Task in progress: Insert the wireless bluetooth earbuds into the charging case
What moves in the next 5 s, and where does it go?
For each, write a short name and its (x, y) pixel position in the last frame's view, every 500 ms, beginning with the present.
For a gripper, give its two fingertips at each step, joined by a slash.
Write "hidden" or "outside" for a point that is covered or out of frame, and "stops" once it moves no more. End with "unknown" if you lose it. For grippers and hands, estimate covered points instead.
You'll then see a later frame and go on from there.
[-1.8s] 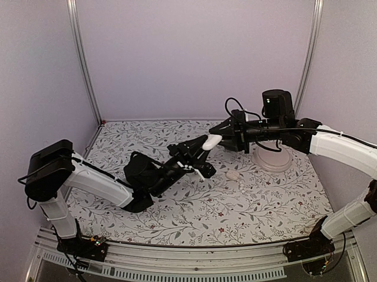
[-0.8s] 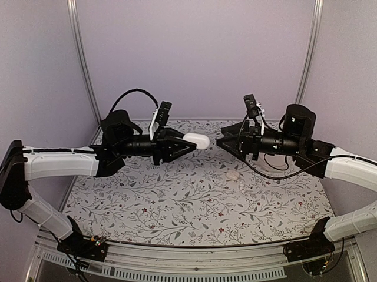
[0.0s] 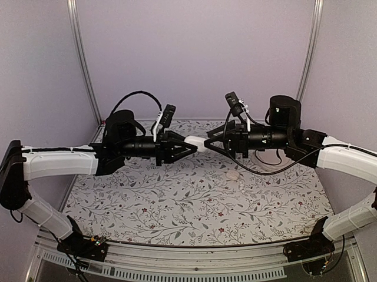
white charging case: (196, 144) (198, 133) (197, 135) (200, 138) (200, 138) (207, 132) (215, 131) (211, 148) (206, 156) (205, 161) (203, 162)
robot's left gripper: (195, 145)/(196, 148) (193, 129)/(198, 135) (193, 133)/(196, 137) (197, 137)/(199, 141) (197, 136)/(199, 140) (188, 131)/(199, 146) (191, 135)/(202, 155) (197, 158)/(193, 167) (201, 157)/(196, 162) (202, 158)/(198, 161) (201, 160)/(200, 161)
robot's right gripper: (205, 143)/(208, 135) (212, 119)/(220, 126) (204, 126)/(211, 135) (202, 133)/(206, 139) (201, 134)/(203, 138) (206, 131)/(209, 135) (217, 128)/(219, 129) (211, 147)/(212, 146) (207, 154)/(208, 152) (204, 159)/(205, 157) (204, 160)/(206, 157)

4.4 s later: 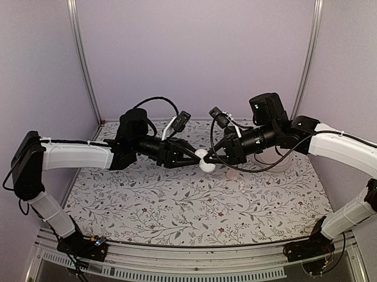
white charging case: (205, 160) (203, 162) (200, 162) (194, 157) (193, 153) (192, 148) (192, 147) (192, 147) (194, 145) (199, 140) (201, 145)
robot's left gripper: (202, 158)/(198, 161) (201, 160)/(200, 161) (196, 162)/(194, 164) (190, 156)/(189, 160) (189, 149)/(188, 153) (190, 149)/(188, 154) (190, 148)/(188, 152) (190, 149)/(188, 153) (191, 149)/(188, 157) (194, 151)/(190, 161) (196, 148)/(193, 155)
robot's right gripper: (205, 159)/(206, 157) (204, 160)/(206, 158) (215, 154)/(219, 151) (219, 150)/(223, 143) (200, 159)/(207, 150) (202, 147)/(208, 142) (200, 148)/(204, 144) (201, 148)/(202, 147) (202, 147)/(203, 146) (208, 140)/(209, 139) (209, 142)/(210, 141)

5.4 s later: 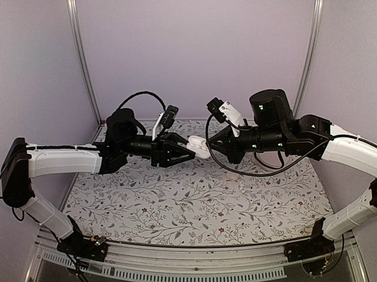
white charging case: (199, 147) (197, 150) (195, 155) (191, 157) (185, 155) (177, 153) (170, 150) (169, 149) (170, 150) (173, 152) (174, 153)
robot's left gripper: (196, 149)/(194, 155) (196, 150)/(194, 153) (192, 159)/(191, 163) (187, 161)/(188, 165) (182, 159)/(183, 162) (175, 157)/(176, 160) (167, 153)/(168, 157) (166, 154)/(167, 157) (167, 154)/(168, 157) (169, 154)/(170, 157) (172, 157)/(172, 160)
robot's right gripper: (208, 144)/(209, 142) (207, 144)/(209, 142) (201, 147)/(211, 139) (215, 142)/(227, 137) (243, 162)/(259, 165) (253, 170)/(271, 176) (252, 187)/(262, 190) (245, 190)/(252, 191) (243, 188)/(248, 188) (243, 189)/(246, 190) (241, 187)/(246, 187)

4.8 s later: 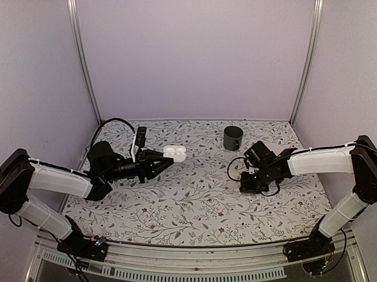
robot's right gripper: (241, 189)/(245, 190) (233, 185)/(240, 185) (231, 191)/(238, 190) (231, 193)/(237, 192) (231, 194)/(236, 193) (231, 193)/(236, 191) (229, 190)/(235, 189) (233, 194)/(238, 192) stops

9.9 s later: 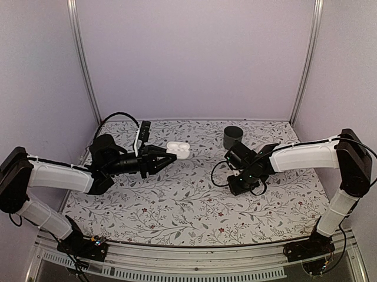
white charging case: (178, 150) (178, 150) (178, 150) (178, 150) (178, 150) (178, 151) (181, 152) (189, 167) (190, 172) stops
white earbud: hidden hidden hidden hidden hidden hidden (231, 171) (208, 161) (197, 171) (199, 173) (200, 174)
robot's left gripper: (175, 154)/(175, 157) (175, 154)/(175, 157) (175, 154)/(175, 157) (175, 154)/(175, 157) (175, 155)/(175, 157) (174, 154)/(175, 157) (178, 156)/(178, 159) (185, 169)/(185, 175) (188, 175)/(187, 181) stops
robot's right gripper: (232, 190)/(238, 188) (231, 191)/(238, 189) (231, 193)/(237, 191) (232, 192)/(238, 190) (234, 192)/(239, 190) (237, 190)/(239, 190) (234, 173)/(235, 173) (213, 161)/(213, 161) (199, 173)/(199, 173) (205, 175)/(205, 175) (206, 174)/(206, 174)

